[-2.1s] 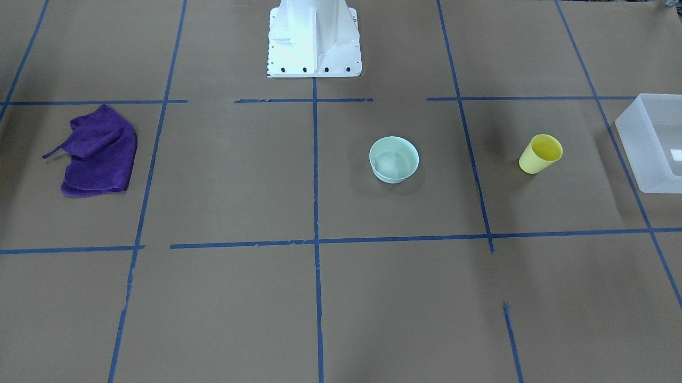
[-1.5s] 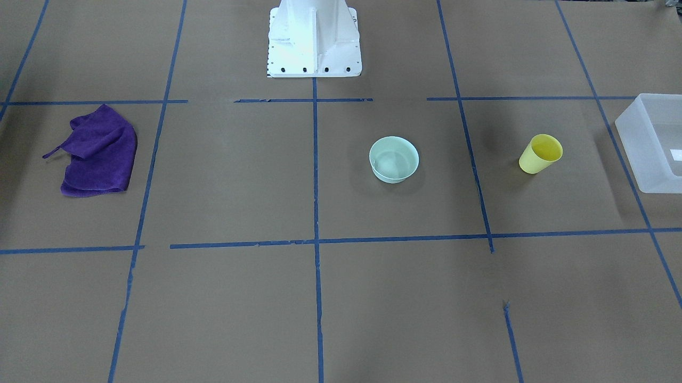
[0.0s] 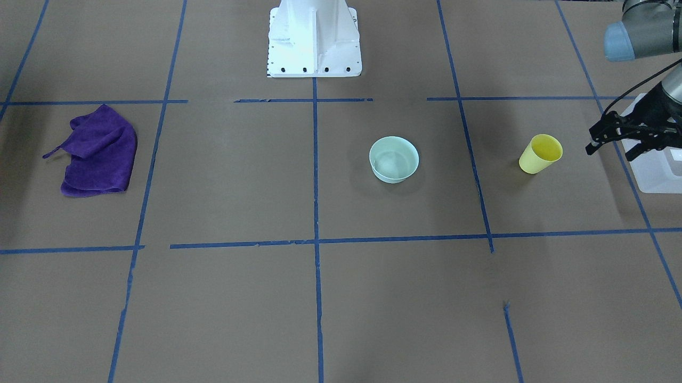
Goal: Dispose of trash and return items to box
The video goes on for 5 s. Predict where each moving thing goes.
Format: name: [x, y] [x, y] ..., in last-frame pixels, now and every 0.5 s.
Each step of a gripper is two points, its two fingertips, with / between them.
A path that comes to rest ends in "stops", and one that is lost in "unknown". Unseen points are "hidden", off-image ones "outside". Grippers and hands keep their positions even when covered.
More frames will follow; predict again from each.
yellow cup: [540, 154] [540, 154] [540, 154] [540, 153] [538, 150] [540, 144] [546, 130] hidden hidden hidden hidden
robot's left gripper: [620, 160]/[583, 154] [582, 147]/[550, 146] [577, 151]/[545, 151] [569, 153]/[540, 153] [556, 158]/[555, 158] [553, 146]/[552, 146] [559, 132]/[558, 132] [587, 130]/[586, 130] outside/[681, 141] outside outside
robot's right gripper: outside outside outside outside outside outside outside [26, 163]/outside [82, 155]/[50, 150] [116, 153]/[84, 146] [117, 153]/[86, 148]

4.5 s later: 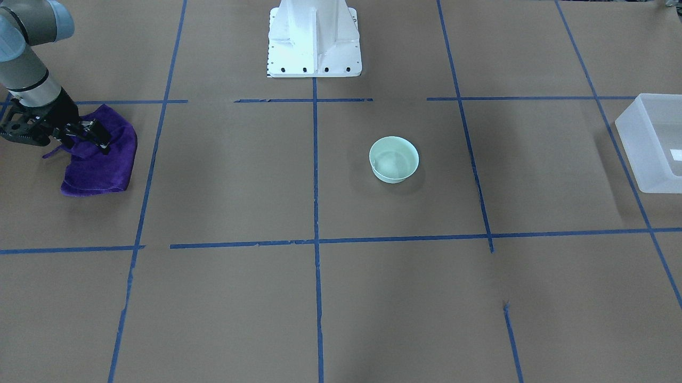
yellow cup: hidden hidden hidden hidden hidden hidden [675, 137] [669, 138] [660, 140] stops
purple cloth: [99, 152] [98, 152] [97, 151] [91, 144] [81, 131] [70, 119] [28, 111] hidden hidden hidden hidden
robot's left gripper: outside outside outside outside outside outside outside outside [680, 145]/[675, 144] outside/[666, 135] outside/[678, 123]
robot's right gripper: [116, 152]/[84, 146] [117, 153]/[87, 148] [113, 152]/[95, 149] [105, 142]/[101, 142] [91, 133]/[87, 132] [76, 113]/[73, 112] [32, 106]/[27, 105] outside outside outside outside

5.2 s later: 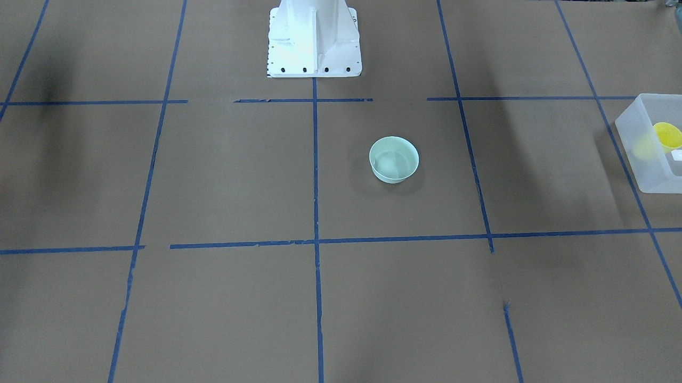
pale green bowl: [394, 160] [394, 160] [394, 160] [394, 160] [394, 160] [394, 160] [394, 160] [391, 150] [388, 141] [437, 148] [509, 161]
robot's left gripper: outside outside [625, 144]/[586, 141] [511, 140]/[478, 138] [459, 141]/[426, 140] [434, 151]/[402, 153] [420, 150]/[391, 153] [405, 152]/[400, 153] [403, 142]/[402, 142] [435, 146]/[434, 146] [525, 165]/[524, 165]

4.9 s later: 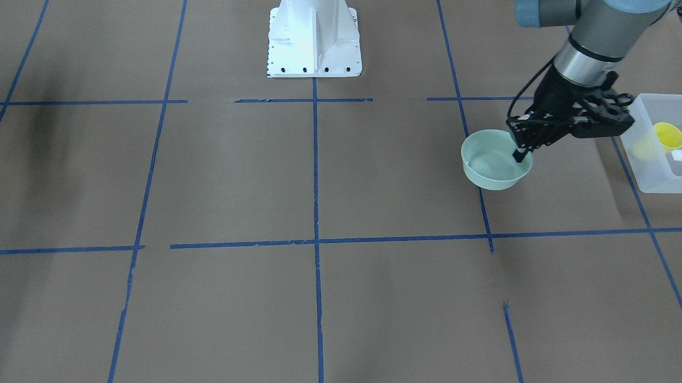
pale green bowl: [497, 160] [611, 173] hidden hidden hidden hidden hidden hidden hidden hidden hidden
robot's left gripper: [513, 163]/[512, 163] [634, 180]/[633, 180] outside outside outside outside outside outside outside outside outside

